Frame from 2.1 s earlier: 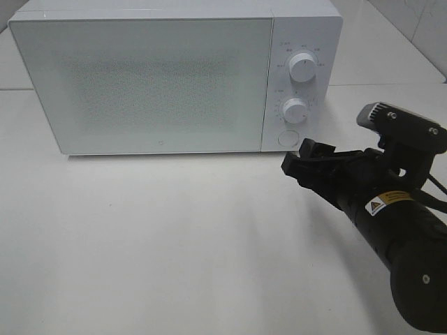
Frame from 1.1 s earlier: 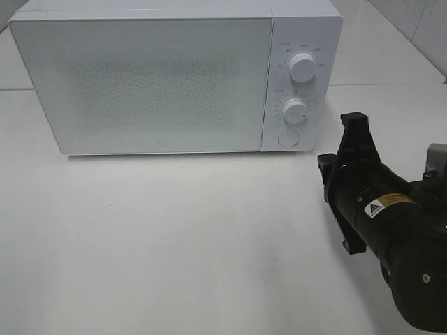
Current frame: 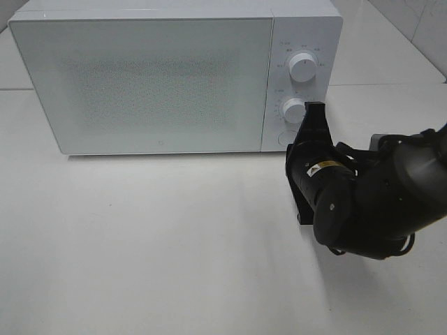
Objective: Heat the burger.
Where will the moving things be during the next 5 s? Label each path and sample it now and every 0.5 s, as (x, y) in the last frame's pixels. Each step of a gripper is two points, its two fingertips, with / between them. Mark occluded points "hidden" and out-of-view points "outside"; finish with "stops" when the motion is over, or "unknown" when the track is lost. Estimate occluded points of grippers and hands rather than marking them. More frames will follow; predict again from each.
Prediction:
white microwave door: (151, 87) (151, 87) (151, 87) (151, 87) (151, 87) (131, 116) (89, 151) (60, 166) (49, 169) stops
right gripper: (292, 149)/(292, 144) (288, 141)/(288, 138) (285, 140)/(285, 137) (288, 140)/(288, 136) (288, 140)/(288, 136) (288, 139)/(288, 136) (291, 141)/(291, 137) (295, 148)/(294, 145) (286, 163)/(285, 159) (275, 181)/(270, 177) (273, 173)/(267, 170)

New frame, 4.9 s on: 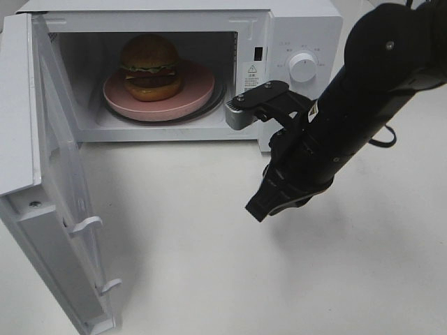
burger: (151, 68) (151, 68) (151, 68) (151, 68) (151, 68) (151, 68) (152, 68) (155, 69) (158, 69) (159, 73) (154, 91)
pink plate: (159, 90) (159, 90) (159, 90) (159, 90) (159, 90) (159, 90) (160, 90) (162, 92) (165, 93) (166, 98) (164, 117)
right gripper: (271, 174)/(265, 171) (288, 162)/(275, 161) (281, 142)/(259, 150) (246, 143)/(229, 154) (210, 124)/(194, 137) (194, 114)/(176, 137) (187, 110)/(173, 142) (187, 111)/(177, 135) (186, 111)/(180, 128) (185, 116)/(182, 127) (185, 137)/(183, 148)

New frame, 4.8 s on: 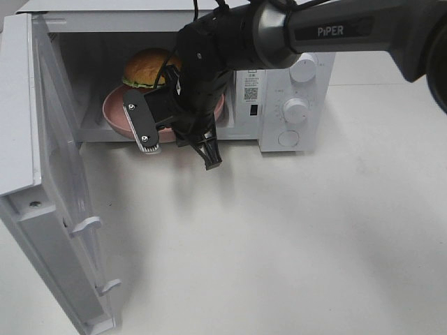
burger: (155, 84) (153, 101) (169, 124) (186, 127) (213, 134) (267, 151) (374, 138) hidden hidden hidden hidden
pink plate: (163, 110) (165, 128) (183, 151) (202, 159) (229, 169) (285, 192) (384, 178) hidden hidden hidden hidden
right gripper: (182, 130)/(179, 142) (191, 147)/(189, 158) (219, 171)/(218, 184) (243, 180)/(242, 195) (270, 208)/(273, 221) (327, 239)/(335, 254) (423, 218)/(427, 236) (445, 207)/(446, 225) (446, 203)/(446, 219) (446, 199)/(446, 213) (446, 206)/(446, 220)

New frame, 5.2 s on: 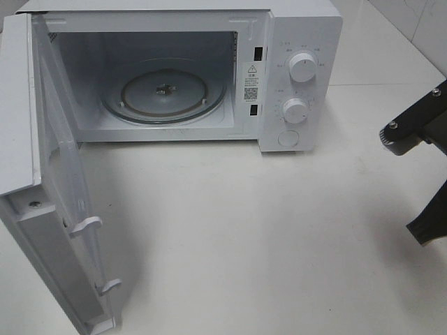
right gripper: (446, 209)/(446, 223) (446, 227)/(446, 241) (446, 241)/(446, 255) (446, 244)/(446, 259) (446, 248)/(446, 264) (446, 251)/(446, 269) (446, 244)/(446, 271) (446, 237)/(445, 267) outside outside outside

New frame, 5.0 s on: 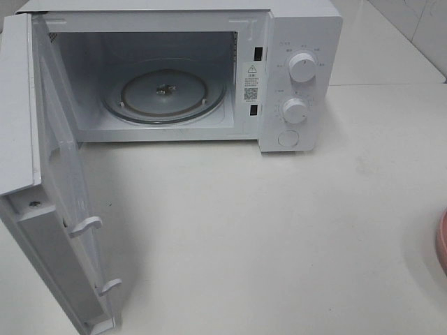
white microwave door: (46, 170) (46, 170) (46, 170) (46, 170) (46, 170) (46, 170) (46, 170) (46, 170) (46, 170) (47, 170) (78, 162)

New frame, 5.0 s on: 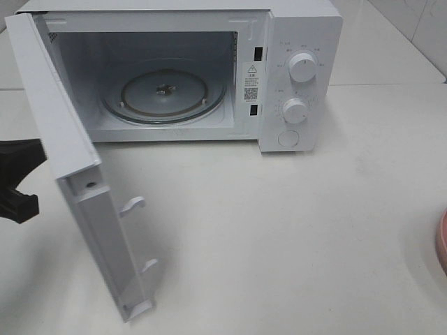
white microwave door: (78, 162) (134, 123) (149, 98) (151, 90) stops
left gripper: (44, 144)/(46, 151) (110, 128)/(112, 133) (157, 110)/(160, 115) (194, 83)/(197, 87) (216, 68)/(220, 72) (232, 88)/(236, 91) (240, 130)/(244, 135) (248, 173)/(253, 178) outside outside outside

